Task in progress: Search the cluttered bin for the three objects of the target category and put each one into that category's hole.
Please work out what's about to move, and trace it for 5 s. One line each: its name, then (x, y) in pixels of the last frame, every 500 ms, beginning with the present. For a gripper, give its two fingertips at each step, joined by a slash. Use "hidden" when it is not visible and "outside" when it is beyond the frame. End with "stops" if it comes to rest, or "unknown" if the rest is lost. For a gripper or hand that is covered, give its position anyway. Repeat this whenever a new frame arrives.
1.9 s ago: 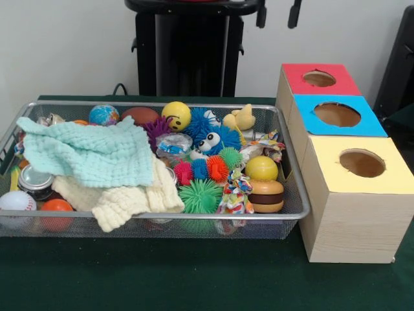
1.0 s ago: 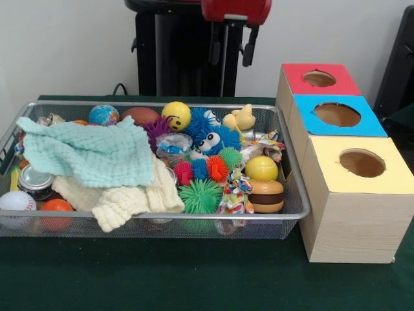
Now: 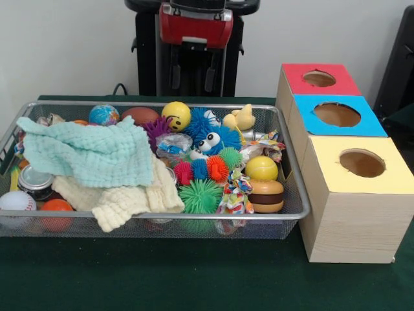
gripper: (201, 89)/(175, 87) (194, 104)/(168, 103) (186, 112)/(158, 111) (177, 115)/(147, 113) (192, 108)/(163, 107) (238, 100)/(212, 99) (244, 107)/(220, 107) (229, 125)/(205, 125) (226, 125)/(204, 124) (240, 112)/(219, 110) (237, 103)/(216, 101)

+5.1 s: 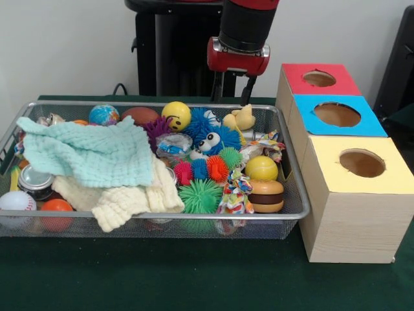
gripper: (236, 103)/(215, 102) (237, 107)/(217, 106) (243, 103)/(223, 101) (252, 99)/(232, 97) (253, 111)/(233, 109) (252, 118)/(232, 116) (253, 118)/(233, 116) (255, 118)/(236, 116) (253, 118)/(234, 116) (248, 120)/(229, 118) (234, 118)/(233, 118)

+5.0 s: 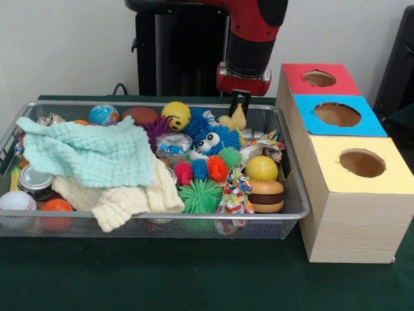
yellow plush chick: (234, 120) (234, 116) (239, 91) (247, 82) (271, 76) (299, 72) (318, 74) (329, 67) (333, 56) (331, 52) (329, 52)
gripper: (234, 118)/(233, 118) (235, 113)/(235, 113) (244, 84)/(243, 84) (250, 78)/(250, 78) (272, 74)/(272, 74) (307, 67)/(307, 67) (323, 71)/(323, 71) (333, 65)/(333, 65) (336, 49)/(336, 49) (342, 44)/(325, 50) (343, 44)/(323, 51)

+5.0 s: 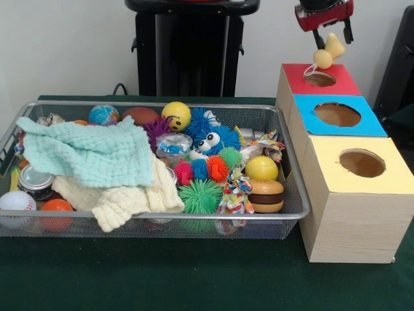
yellow plush chick: (329, 52) (327, 52) (323, 53) (322, 53) (319, 55) (319, 56) (319, 58) (319, 63) (320, 64) stops
gripper: (343, 44)/(323, 51) (340, 46)/(321, 53) (335, 48)/(316, 55) (331, 51)/(314, 57) (320, 55)/(318, 55) (319, 55)/(317, 56) (320, 58)/(318, 59) (321, 63)/(319, 64) stops

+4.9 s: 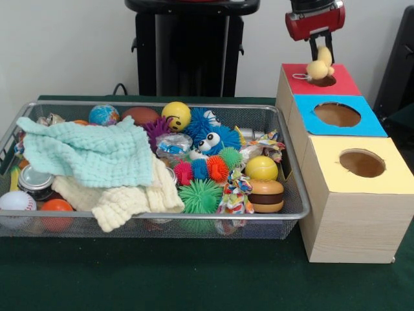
yellow plush chick: (320, 65) (318, 71) (317, 69) (317, 68) (320, 71) (321, 73) stops
gripper: (322, 66)/(320, 66) (331, 63)/(311, 69) (331, 63)/(311, 69) (328, 61)/(308, 66) (332, 58)/(311, 63) (336, 61)/(314, 66) (333, 62)/(312, 67) (319, 65)/(319, 65) (316, 66)/(316, 66) (314, 71)/(314, 71) (312, 75)/(312, 75)

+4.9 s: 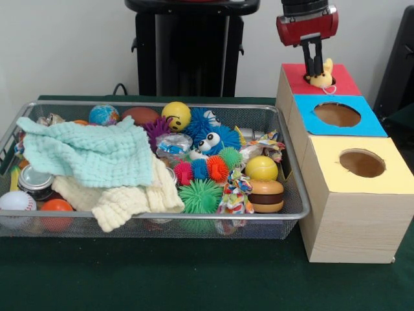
gripper: (312, 75)/(312, 75) (313, 75)/(313, 75) (312, 73)/(312, 73) (306, 75)/(306, 75) (306, 82)/(306, 82) (306, 82)/(306, 82) (306, 82)/(306, 82) (303, 63)/(303, 63) (309, 60)/(309, 60) (311, 67)/(311, 67) (309, 70)/(309, 70)

